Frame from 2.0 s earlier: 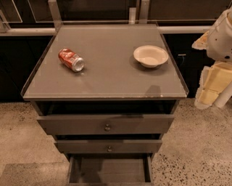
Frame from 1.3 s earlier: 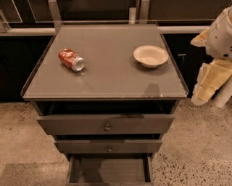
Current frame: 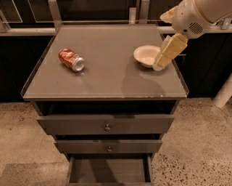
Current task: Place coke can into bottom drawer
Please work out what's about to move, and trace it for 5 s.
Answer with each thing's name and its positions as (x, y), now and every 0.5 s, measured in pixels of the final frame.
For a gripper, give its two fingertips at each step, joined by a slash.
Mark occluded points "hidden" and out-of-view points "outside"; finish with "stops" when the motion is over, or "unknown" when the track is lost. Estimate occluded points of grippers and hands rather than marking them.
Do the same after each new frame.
robot gripper with yellow fingers: (157, 68)/(161, 18) (134, 70)/(144, 24) (119, 71)/(131, 26) (109, 70)/(121, 26) (99, 69)/(111, 26) (87, 66)/(98, 29) (76, 66)/(85, 31) (73, 69)/(84, 36) (70, 73)/(82, 42) (67, 75)/(79, 46) (65, 77)/(76, 49)

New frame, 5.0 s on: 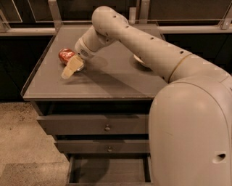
red coke can: (71, 60) (70, 60) (69, 59) (70, 58) (74, 55) (79, 52) (90, 53) (108, 57) (119, 60) (137, 70) (165, 88)
robot gripper with yellow fingers: (65, 77)/(76, 49) (65, 74)/(75, 51) (66, 72)/(74, 54) (69, 69)/(76, 54) (74, 66)/(81, 50) (79, 63)/(87, 46) (90, 65)/(99, 46) (107, 72)/(118, 50) (118, 76)/(129, 53) (130, 88)/(144, 66) (152, 104)/(170, 87)

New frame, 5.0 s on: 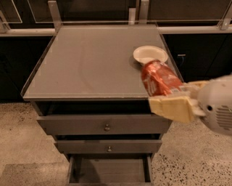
red coke can: (165, 88) (186, 129) (188, 145) (187, 150) (189, 158) (183, 164) (181, 166) (175, 163) (166, 164) (161, 168) (154, 170)
robot gripper with yellow fingers: (152, 104)/(170, 87) (171, 141)/(190, 130) (174, 155)/(191, 146) (176, 160)/(191, 152) (181, 167)/(194, 162) (178, 172)/(189, 168) (177, 174)/(187, 170) (173, 170)/(181, 167) (165, 170)/(173, 167) (161, 173)/(168, 170) (154, 173)/(160, 171)

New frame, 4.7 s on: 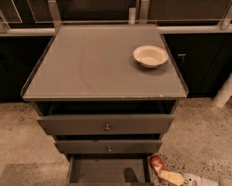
red coke can: (159, 169) (151, 170) (143, 171) (137, 172) (136, 171) (133, 167) (131, 165) (130, 165) (130, 166) stops
robot gripper with yellow fingers: (160, 174)/(166, 171) (151, 173)/(157, 171) (143, 173)/(148, 171) (137, 173)/(142, 171) (136, 171)/(142, 171) (132, 166)/(138, 167) (130, 164)/(135, 165) (128, 163)/(134, 165) (127, 164)/(133, 166) (126, 164)/(133, 167) (126, 163)/(133, 169)

